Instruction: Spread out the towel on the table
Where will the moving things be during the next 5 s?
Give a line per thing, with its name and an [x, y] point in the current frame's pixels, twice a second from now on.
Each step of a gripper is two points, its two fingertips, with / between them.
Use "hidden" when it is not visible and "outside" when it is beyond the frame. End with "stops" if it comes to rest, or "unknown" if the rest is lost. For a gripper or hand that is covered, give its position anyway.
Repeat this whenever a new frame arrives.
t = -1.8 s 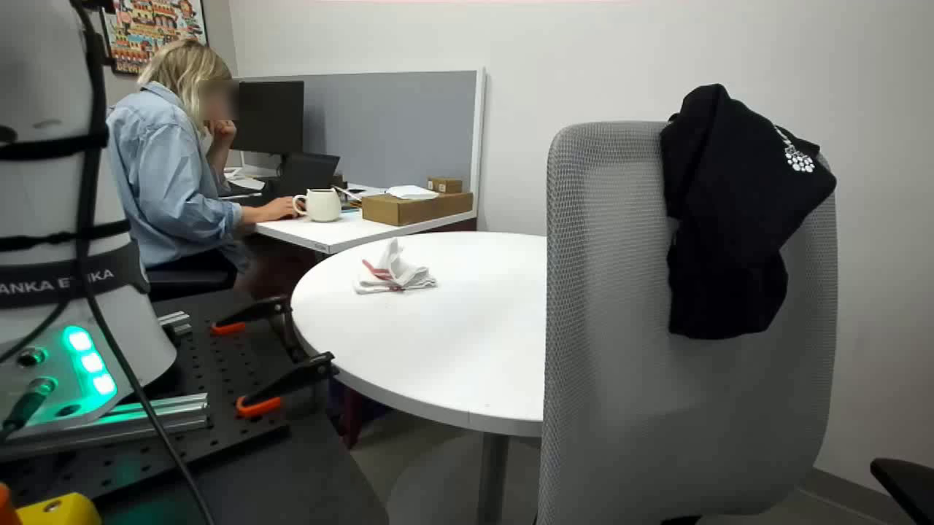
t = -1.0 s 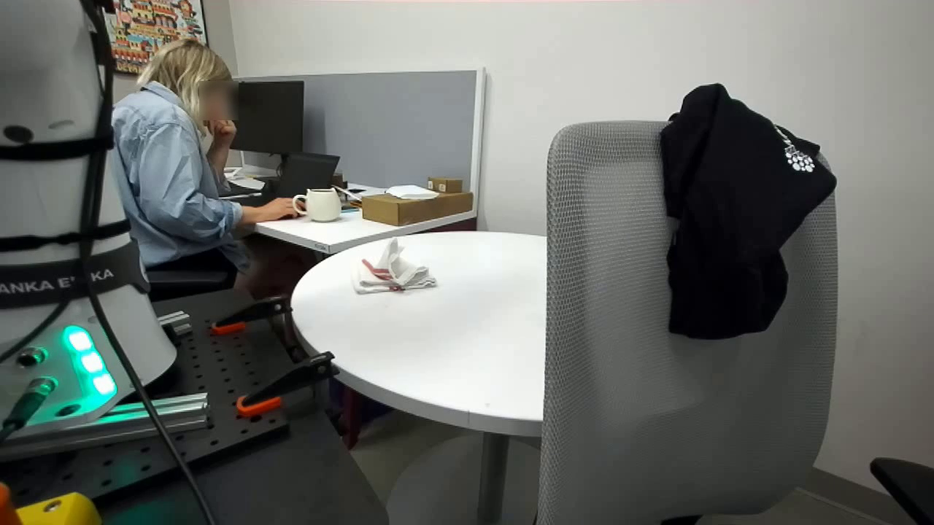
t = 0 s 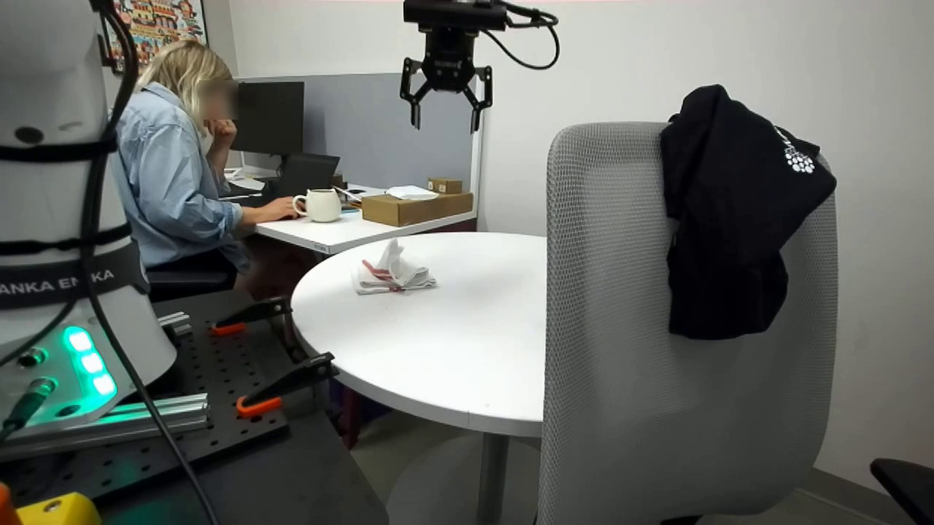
white towel with red stripes: [394, 273] [394, 273] [394, 273] [394, 273] [394, 273] [394, 273] [394, 273] [395, 271] [411, 254] [458, 223] [503, 198]
gripper: [471, 134]/[421, 131] [445, 181]/[398, 171] [422, 230]/[376, 218] [420, 254]/[377, 244] [423, 252]/[383, 242] [415, 253]/[377, 241] [405, 259]/[385, 252] [393, 254]/[389, 253] [442, 208]/[438, 206] [512, 117]/[508, 116] [561, 21]/[557, 22]

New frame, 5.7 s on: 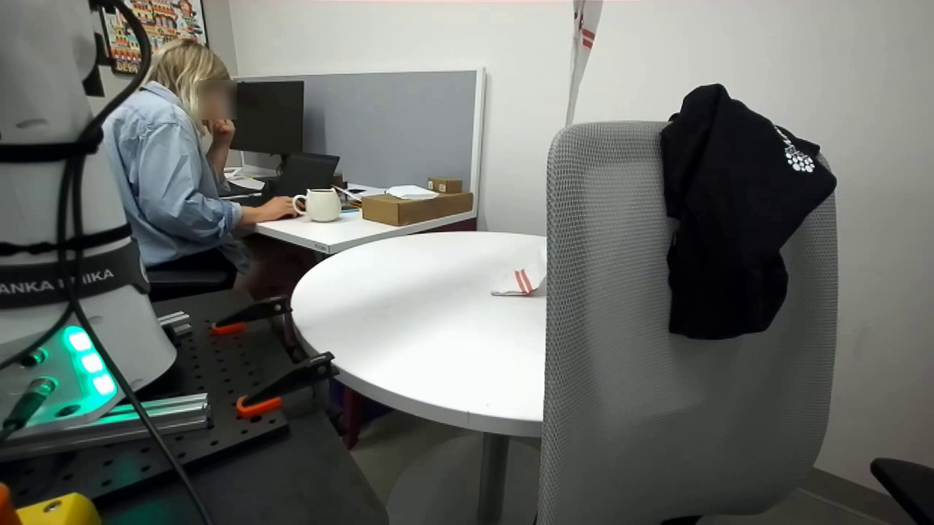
white towel with red stripes: [558, 172] [608, 158] [651, 146] [644, 147] [560, 168] [503, 188] [474, 241] [451, 249] [430, 262] [415, 276] [414, 286]
gripper: outside outside outside outside outside [513, 57]/[509, 56] [473, 131]/[470, 130] [401, 162]/[398, 160] [348, 165]/[344, 163] [343, 161]/[315, 149] [369, 148]/[320, 128]

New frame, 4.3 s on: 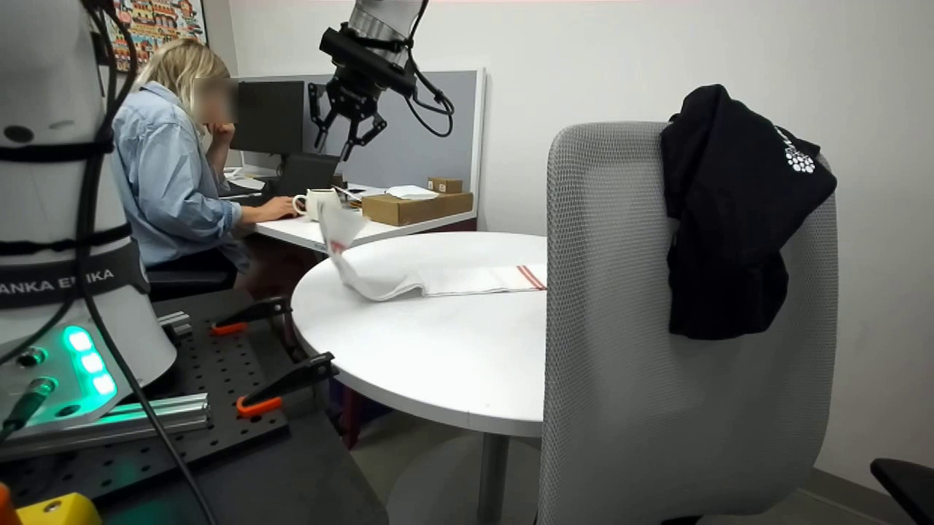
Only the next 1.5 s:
gripper: [340, 163]/[321, 155] [355, 155]/[310, 135] [428, 120]/[380, 107] [489, 94]/[441, 90]

